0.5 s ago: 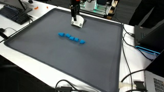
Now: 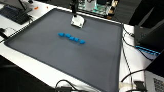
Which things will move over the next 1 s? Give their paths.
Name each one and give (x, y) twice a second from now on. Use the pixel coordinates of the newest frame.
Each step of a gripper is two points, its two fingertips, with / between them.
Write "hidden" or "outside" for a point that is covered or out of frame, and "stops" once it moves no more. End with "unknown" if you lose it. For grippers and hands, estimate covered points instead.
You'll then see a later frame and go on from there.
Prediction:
gripper: (77, 12)/(76, 17) (75, 7)/(78, 12) (74, 7)/(82, 11)

